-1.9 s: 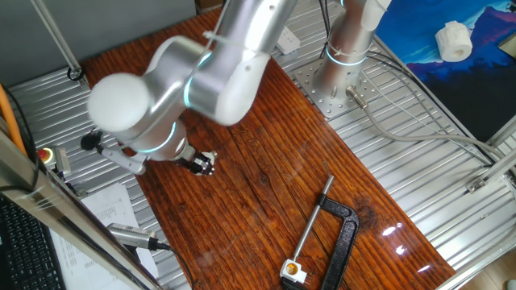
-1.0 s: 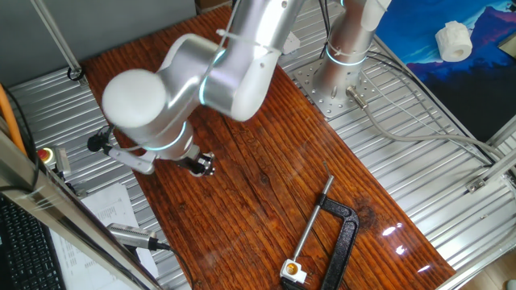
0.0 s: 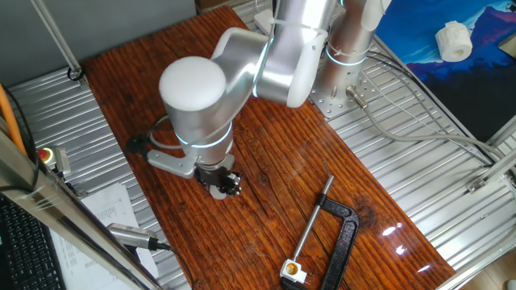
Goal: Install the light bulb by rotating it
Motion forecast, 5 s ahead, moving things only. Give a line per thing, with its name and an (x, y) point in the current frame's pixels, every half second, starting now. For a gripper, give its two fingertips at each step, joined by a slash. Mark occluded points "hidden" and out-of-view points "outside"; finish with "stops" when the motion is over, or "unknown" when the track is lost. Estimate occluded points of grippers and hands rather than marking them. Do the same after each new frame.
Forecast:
white light bulb: (219, 190) (217, 190) (222, 197) (238, 221) (249, 234) (257, 246) (263, 255) (267, 256) (268, 260) (279, 269) (286, 274)
gripper: (227, 194)/(212, 188) (225, 193)/(209, 188) (230, 199)/(213, 196) (252, 227)/(234, 224) (255, 227)/(236, 226) (258, 230)/(239, 231) (274, 255)/(254, 255) (276, 256)/(257, 256) (276, 258)/(256, 259) (289, 270)/(269, 272) (296, 272)/(277, 275)

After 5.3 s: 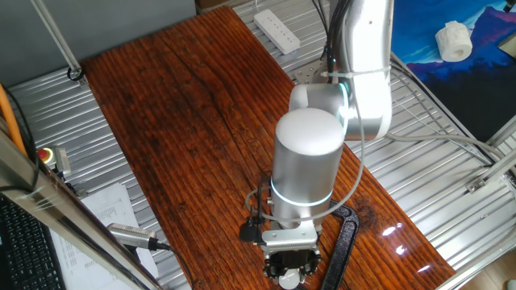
white light bulb: (289, 277) (290, 278) (291, 278) (293, 279) (295, 279) (297, 279) (298, 279) (299, 278) (299, 277) stops

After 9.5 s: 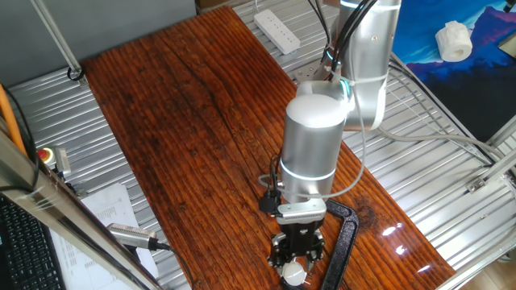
gripper: (304, 267)/(281, 271) (303, 273)/(279, 276) (305, 277)/(280, 279) (306, 279)/(282, 280) stops

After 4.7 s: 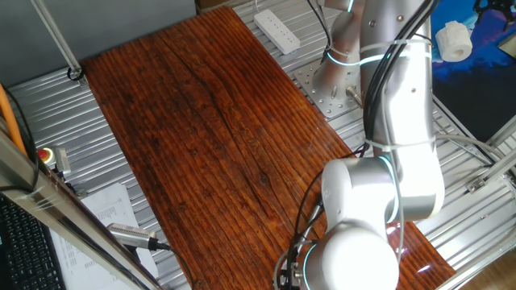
gripper: (309, 281)/(285, 282) (309, 282)/(284, 283) (307, 280)/(283, 281) (305, 283)/(281, 283) (305, 282)/(281, 283) (305, 283)/(280, 283) (303, 280)/(278, 281) (300, 280)/(282, 281) stops

